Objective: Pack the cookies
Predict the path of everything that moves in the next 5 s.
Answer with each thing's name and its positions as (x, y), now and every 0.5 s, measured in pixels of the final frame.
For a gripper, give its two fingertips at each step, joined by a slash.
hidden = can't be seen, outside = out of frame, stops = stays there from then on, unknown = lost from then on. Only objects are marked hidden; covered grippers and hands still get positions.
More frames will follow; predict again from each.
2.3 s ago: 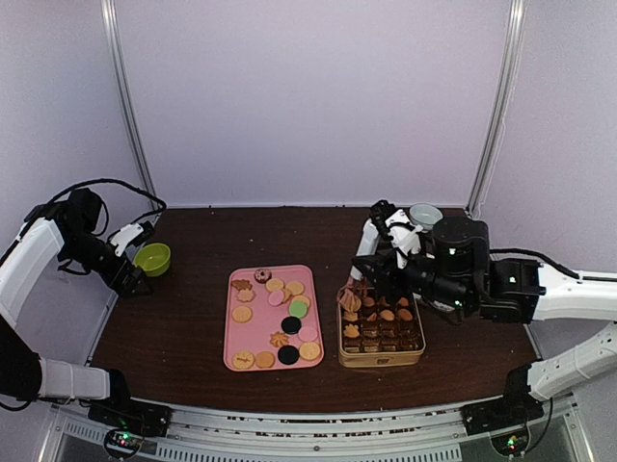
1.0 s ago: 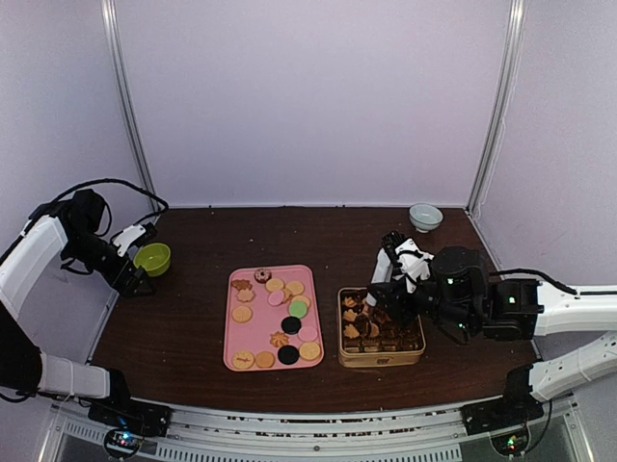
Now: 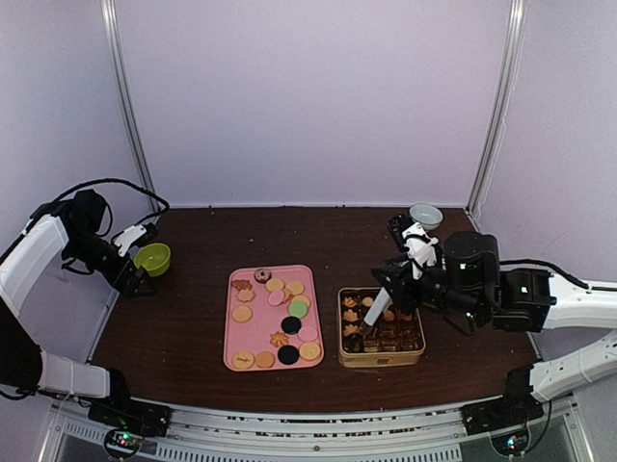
white-handled tongs: (371, 316) (372, 314) (373, 313) (374, 312) (372, 313) (371, 311) (374, 300) (355, 279) (279, 254) (232, 247) (234, 247)
robot's left gripper: (137, 274)/(156, 292) (140, 267)/(157, 284) (186, 261)/(195, 281) (202, 259)/(209, 278) (190, 255)/(199, 276) (188, 257)/(197, 279) (188, 258)/(198, 279) (193, 254)/(201, 274) (206, 251)/(205, 267) (209, 268)/(202, 278) (207, 279)/(206, 281)
robot's right gripper: (373, 271)/(385, 262) (370, 249)/(376, 244) (372, 221)/(392, 209) (410, 295)/(425, 283) (379, 301)/(391, 290) (376, 293)/(380, 290) (382, 281)/(384, 280) (386, 244)/(387, 243) (282, 225)/(283, 224) (242, 212)/(244, 211) (246, 210)/(247, 210)

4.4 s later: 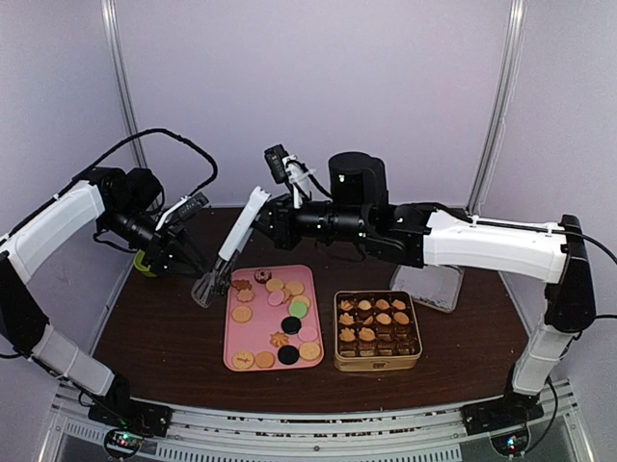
white-handled tongs: (231, 247) (233, 247) (234, 245) (233, 242) (233, 239) (232, 238) (232, 238) (232, 238) (232, 238) (257, 254) (267, 282)
robot's left gripper: (209, 264)/(203, 275) (208, 275)/(203, 281) (212, 282)/(208, 287) (212, 288)/(212, 288) (215, 279)/(214, 280) (214, 282)/(213, 282) (213, 282)/(213, 282) (212, 282)/(211, 283) (211, 282)/(210, 283) (206, 275)/(204, 295) (163, 261)/(176, 282)
robot's right gripper: (245, 215)/(246, 214) (246, 210)/(247, 209) (246, 211)/(247, 211) (249, 214)/(257, 210) (260, 221)/(270, 215) (239, 220)/(246, 218) (250, 234)/(259, 232) (243, 214)/(249, 213) (233, 221)/(237, 221) (256, 241)/(263, 236) (256, 285)/(266, 275)

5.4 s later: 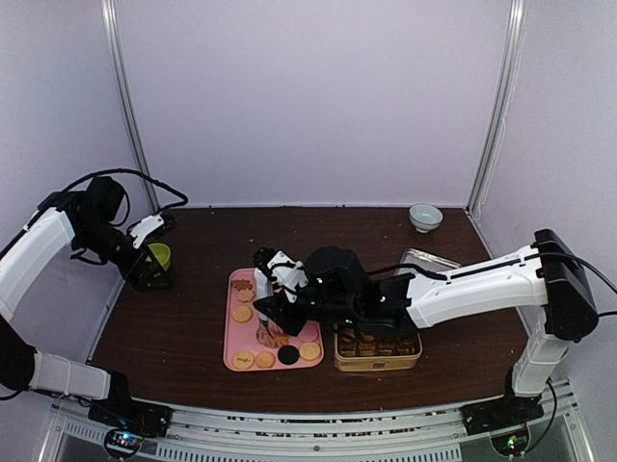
white-handled tongs: (266, 307) (266, 309) (265, 313) (264, 317) (264, 318) (268, 311) (265, 296) (291, 276) (347, 276) (366, 287) (384, 299)
orange swirl cookie: (279, 339) (278, 339) (277, 341) (276, 342) (276, 343) (273, 342) (268, 330) (285, 311) (336, 310) (356, 321) (376, 331)
robot's right gripper: (255, 305)/(266, 292) (259, 306)/(271, 294) (257, 315)/(269, 301) (250, 316)/(262, 301) (255, 320)/(268, 305) (263, 311)/(274, 300) (251, 290)/(263, 279) (271, 276)/(283, 265) (357, 271)/(369, 261) (387, 290)/(398, 280) (388, 293)/(403, 282)

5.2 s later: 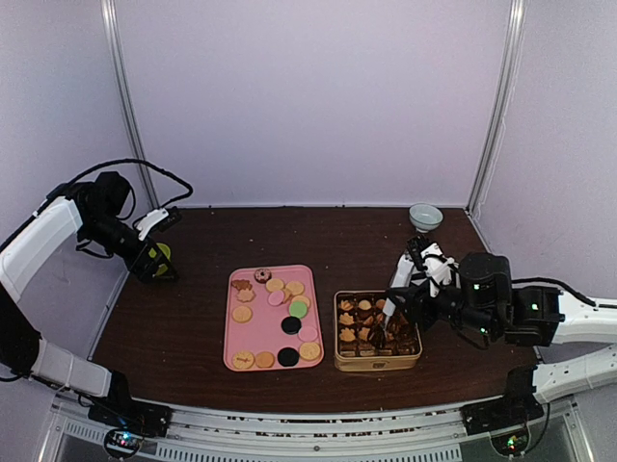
white-handled tongs: (390, 303) (389, 284) (343, 280) (273, 308) (250, 319) (255, 323) (261, 325) (266, 327) (269, 317) (271, 309) (269, 312)
round tan biscuit: (265, 359) (265, 359) (265, 359) (265, 359) (265, 359) (265, 359) (265, 359) (265, 359) (268, 350) (271, 343) (269, 343)
robot's left gripper: (165, 261)/(178, 278) (165, 260)/(178, 278) (164, 260)/(177, 279) (156, 265)/(170, 284) (154, 265)/(168, 285) (155, 266)/(168, 286) (155, 266)/(168, 286) (155, 266)/(168, 286) (156, 266)/(168, 285) (157, 263)/(169, 281) (156, 261)/(168, 280)
robot's right gripper: (387, 292)/(404, 280) (389, 269)/(400, 261) (350, 264)/(362, 254) (250, 297)/(260, 284) (241, 310)/(252, 295) (248, 314)/(259, 300) (250, 316)/(261, 302) (259, 321)/(270, 307) (259, 317)/(268, 305) (264, 300)/(274, 289) (261, 300)/(272, 288)

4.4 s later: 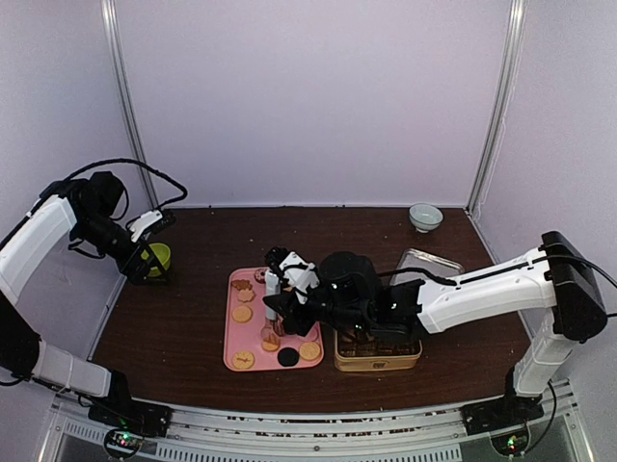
white-handled tongs: (271, 309) (269, 311) (268, 314) (284, 305) (321, 280) (371, 280) (409, 294) (411, 292) (413, 290) (410, 295) (408, 300)
round tan biscuit: (271, 343) (270, 343) (269, 345) (282, 336) (312, 314) (359, 313) (400, 327) (402, 327) (403, 324) (403, 329) (404, 334)
robot's right gripper: (265, 301)/(274, 290) (261, 301)/(271, 289) (261, 304)/(272, 292) (261, 304)/(271, 293) (283, 262)/(294, 252) (388, 270)/(400, 262) (408, 282)/(420, 275) (409, 280)/(420, 273) (411, 276)/(422, 269) (412, 279)/(427, 270) (416, 271)/(428, 263)

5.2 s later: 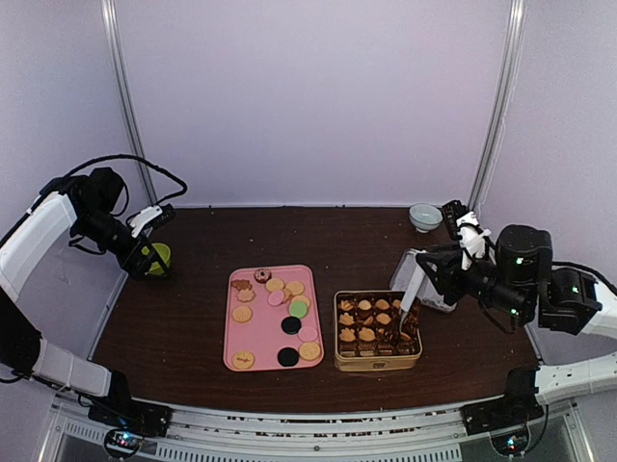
white-handled tongs: (407, 302) (407, 302) (408, 302) (408, 302) (405, 301) (403, 301) (400, 295) (392, 285) (379, 270) (370, 257) (363, 249)
robot's left gripper: (157, 259)/(170, 277) (158, 259)/(170, 277) (163, 258)/(174, 274) (262, 230)/(263, 247) (354, 242)/(351, 260) (396, 269)/(393, 281) (393, 287)/(389, 295) (385, 291)/(380, 301) (363, 285)/(354, 297) (342, 278)/(335, 291) (333, 293)/(332, 295)
robot's right gripper: (418, 257)/(430, 250) (416, 258)/(427, 251) (422, 259)/(430, 254) (420, 258)/(427, 254) (420, 256)/(427, 252) (411, 258)/(419, 253) (412, 249)/(420, 244) (412, 231)/(420, 226) (396, 219)/(404, 214) (390, 208)/(397, 204) (385, 189)/(392, 186)

